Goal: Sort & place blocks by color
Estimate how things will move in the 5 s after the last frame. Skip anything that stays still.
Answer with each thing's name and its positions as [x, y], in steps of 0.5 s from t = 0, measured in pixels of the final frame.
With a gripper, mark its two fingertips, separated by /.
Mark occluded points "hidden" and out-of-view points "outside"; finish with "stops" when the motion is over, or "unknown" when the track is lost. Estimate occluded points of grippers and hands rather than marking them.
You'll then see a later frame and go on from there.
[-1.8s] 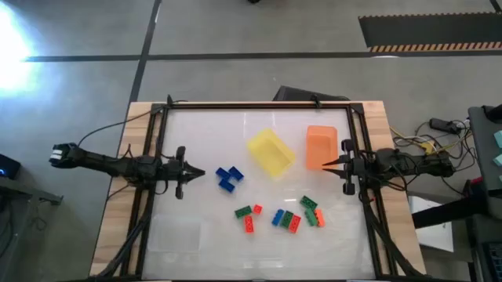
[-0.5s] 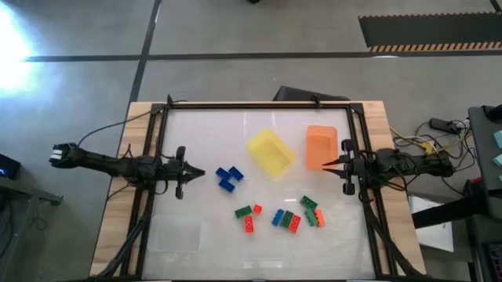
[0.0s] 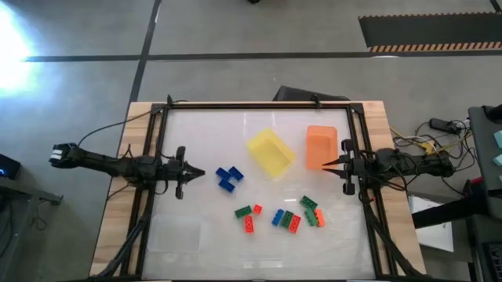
robot's left gripper: [205, 174]/[205, 174] [205, 174]/[205, 174] [205, 173]/[205, 174] [202, 165]/[202, 166] [199, 162]/[199, 162] [194, 159]/[194, 159] [189, 155]/[189, 155] [185, 153]/[185, 153] stops
robot's right gripper: [320, 170]/[320, 168] [320, 170]/[320, 168] [320, 172]/[320, 170] [320, 169]/[320, 167] [320, 162]/[320, 160] [306, 167]/[306, 165] [288, 180]/[288, 177] [277, 192]/[277, 192] [289, 204]/[289, 204] [283, 211]/[283, 211] [283, 217]/[276, 210]

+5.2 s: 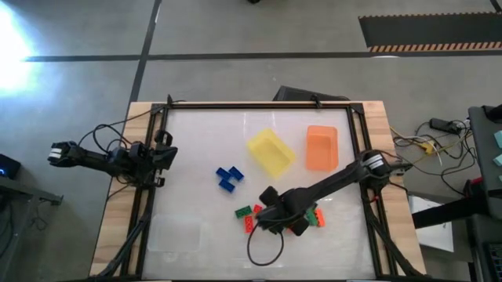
robot's right gripper: [283, 216]/[276, 209] [282, 217]/[274, 209] [280, 219]/[272, 211] [279, 218]/[273, 212] [278, 215]/[275, 212] [266, 174]/[266, 171] [269, 142]/[271, 139] [268, 144]/[270, 142] [268, 147]/[270, 145] [265, 149]/[270, 144] [263, 155]/[267, 149]

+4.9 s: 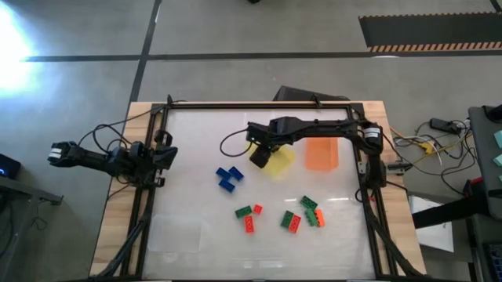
dark green block: [309, 203] [309, 203] [309, 203] [309, 203] [310, 202] [306, 199] [303, 181] [311, 151] [318, 144] [316, 148] [314, 150]
robot's right gripper: [262, 151]/[267, 145] [267, 183]/[271, 176] [288, 199]/[294, 188] [302, 202]/[309, 192] [306, 204]/[311, 195] [305, 201]/[308, 196] [293, 180]/[298, 177] [308, 143]/[313, 142] [316, 142]/[321, 141] [312, 146]/[319, 145] [312, 141]/[321, 140]

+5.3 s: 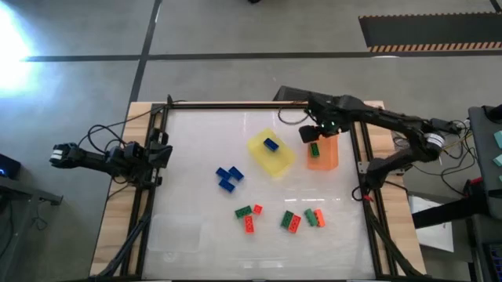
robot's left gripper: [176, 149]/[176, 149] [176, 149]/[176, 149] [179, 150]/[179, 150] [203, 149]/[203, 149] [233, 172]/[233, 172] [231, 191]/[231, 192] [234, 183]/[230, 194] [236, 183]/[231, 195] [234, 186]/[230, 194] [240, 187]/[237, 192] [266, 177]/[264, 184]
robot's right gripper: [312, 137]/[321, 134] [294, 159]/[299, 153] [288, 182]/[289, 177] [295, 180]/[295, 179] [304, 176]/[304, 174] [306, 176]/[306, 174] [306, 178]/[306, 176] [306, 178]/[306, 176] [306, 178]/[306, 176] [306, 179]/[306, 177] [311, 178]/[311, 176]

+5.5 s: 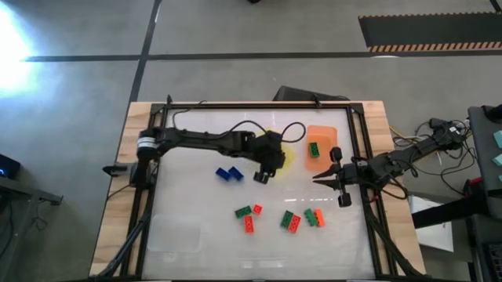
robot's left gripper: [281, 158]/[279, 164] [278, 151]/[276, 158] [279, 150]/[277, 160] [282, 170]/[280, 182] [271, 172]/[271, 184] [270, 172]/[270, 184] [270, 172]/[269, 184] [269, 171]/[268, 184] [265, 169]/[264, 181] stops
robot's right gripper: [313, 181]/[313, 179] [313, 181]/[313, 179] [313, 181]/[313, 179] [307, 185]/[307, 184] [301, 188]/[301, 187] [316, 201]/[317, 200] [309, 212]/[313, 208] [308, 219]/[316, 211] [304, 221]/[312, 214] [304, 219]/[311, 212] [302, 216]/[309, 209]

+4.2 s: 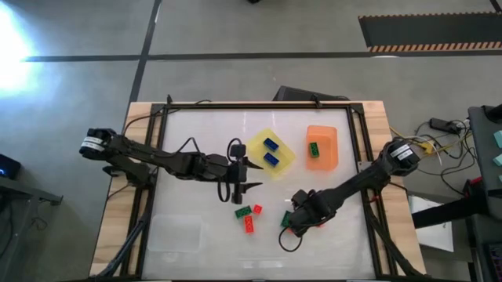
robot's left gripper: [263, 169]/[263, 181] [263, 169]/[262, 181] [263, 169]/[262, 181] [263, 169]/[262, 181] [263, 170]/[263, 182] [264, 186]/[263, 199] [257, 185]/[257, 197] [267, 182]/[267, 194] [281, 190]/[281, 202] [272, 193]/[271, 206] [281, 192]/[279, 208]
robot's right gripper: [304, 220]/[311, 214] [302, 217]/[310, 210] [300, 217]/[308, 210] [298, 217]/[305, 211] [297, 210]/[300, 205] [280, 191]/[282, 184] [282, 195]/[281, 187] [279, 197]/[279, 188] [275, 197]/[275, 189] [278, 202]/[276, 193] [271, 196]/[270, 188]

